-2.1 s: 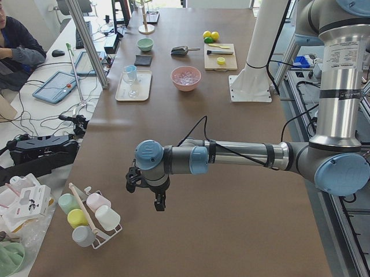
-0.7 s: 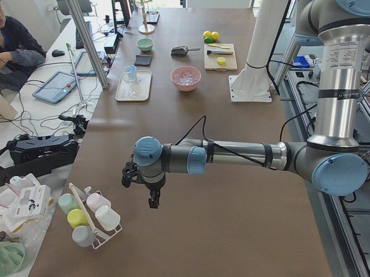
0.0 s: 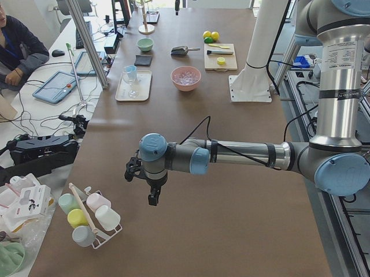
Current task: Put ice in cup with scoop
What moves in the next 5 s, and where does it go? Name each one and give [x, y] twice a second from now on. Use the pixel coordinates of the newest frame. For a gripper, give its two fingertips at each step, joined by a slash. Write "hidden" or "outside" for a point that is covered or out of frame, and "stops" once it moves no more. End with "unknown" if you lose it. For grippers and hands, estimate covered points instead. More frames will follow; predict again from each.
metal scoop: [182, 50] [182, 50] [182, 50] [182, 50] [182, 50] [182, 50] [182, 50] [182, 50] [182, 49] [178, 45] [174, 40]
robot's left gripper: [154, 202]/[160, 182] [160, 188]/[166, 169] [155, 159]/[165, 144] [164, 128]/[176, 118] [174, 117]/[187, 110] [172, 111]/[185, 107] [173, 102]/[187, 101] [174, 98]/[187, 99] [175, 95]/[188, 96] [175, 93]/[188, 94] [175, 92]/[187, 93]
robot's right gripper: [179, 9]/[180, 4] [178, 20]/[181, 16] [186, 37]/[189, 32] [193, 46]/[195, 40] [199, 52]/[201, 45] [198, 50]/[200, 44] [195, 49]/[197, 42] [196, 50]/[197, 43] [197, 49]/[198, 47] [195, 45]/[196, 43] [188, 35]/[187, 34]

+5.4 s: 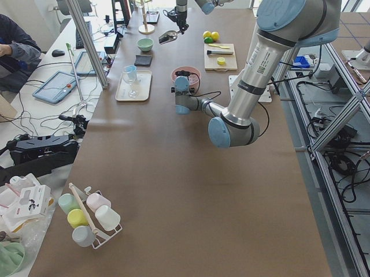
metal scoop: [170, 36] [176, 39] [181, 42] [186, 45] [185, 50] [185, 56] [185, 60] [186, 61] [187, 62] [186, 64] [186, 66]
robot's right gripper: [185, 31]/[183, 29] [184, 25]/[182, 24] [186, 22]/[183, 22] [190, 25]/[187, 25] [190, 30]/[187, 30] [188, 33]/[185, 34] [189, 37]/[186, 37] [191, 39]/[188, 39] [191, 40]/[188, 40] [191, 43]/[189, 43] [190, 45]/[188, 45]

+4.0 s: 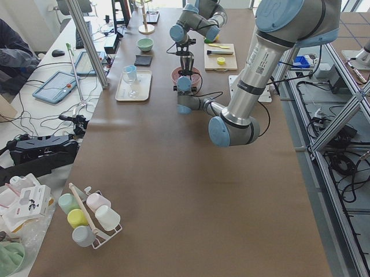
metal scoop: [187, 62] [186, 64] [186, 66] [185, 67] [184, 69] [183, 70] [183, 70] [182, 70] [182, 69] stops
robot's right gripper: [191, 40]/[188, 40] [191, 43]/[189, 43] [191, 45]/[188, 45] [190, 47]/[187, 47] [189, 49]/[186, 49] [189, 53]/[186, 53] [189, 55]/[186, 55] stops

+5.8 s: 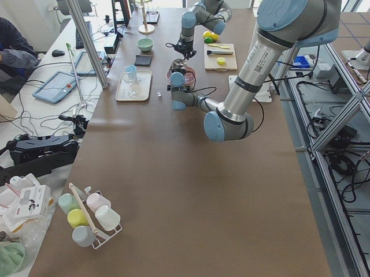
metal scoop: [179, 65] [175, 60] [169, 55] [161, 48] [154, 42] [148, 47] [144, 49] [143, 50] [143, 51] [141, 52] [140, 54]
robot's left gripper: [172, 90]/[185, 91] [172, 90]/[185, 91] [167, 91]/[180, 92] [164, 92]/[177, 93] [157, 98]/[171, 99] [149, 107]/[164, 105] [141, 118]/[154, 110] [132, 128]/[145, 118] [125, 143]/[137, 131] [132, 169]/[141, 152] [153, 190]/[157, 170]
robot's right gripper: [189, 56]/[186, 55] [188, 54]/[185, 53] [182, 48]/[180, 47] [175, 42]/[173, 40] [170, 42]/[168, 40] [163, 44]/[162, 43] [159, 47]/[158, 45] [164, 45]/[163, 43] [162, 43]/[162, 41] [158, 40]/[157, 38] [156, 42]/[156, 40]

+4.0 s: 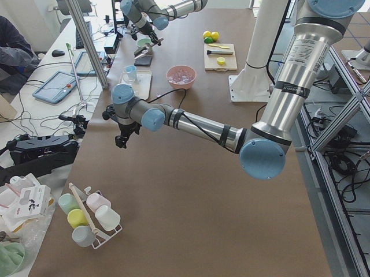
metal scoop: [143, 51] [141, 52] [140, 54] [139, 55] [140, 57] [140, 58] [137, 50] [132, 43] [136, 32] [146, 24] [161, 31]
robot's left gripper: [125, 142]/[137, 130] [132, 168]/[140, 151] [152, 189]/[157, 169] [158, 194]/[162, 173] [162, 196]/[166, 175] [166, 202]/[169, 180] [164, 200]/[167, 179] [161, 198]/[165, 177] [163, 199]/[166, 178] stops
robot's right gripper: [162, 43]/[162, 41] [158, 40]/[157, 38] [156, 42]/[156, 40] [156, 45]/[155, 43] [157, 46]/[156, 45] [157, 46]/[156, 44] [156, 46]/[155, 44] [150, 39]/[149, 38] [152, 27]/[152, 25] [169, 18]/[168, 16] [186, 25]/[186, 23]

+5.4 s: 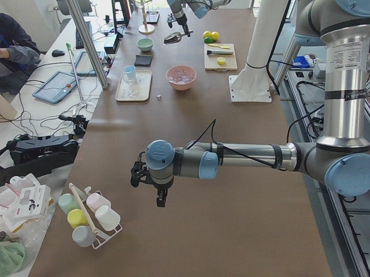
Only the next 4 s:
metal scoop: [175, 38] [175, 42] [175, 46] [176, 50] stops
robot's right gripper: [191, 33]/[191, 31] [190, 42]/[190, 40] [192, 45]/[192, 43] [191, 45]/[190, 42] [180, 35]/[180, 28] [171, 4]/outside outside outside outside

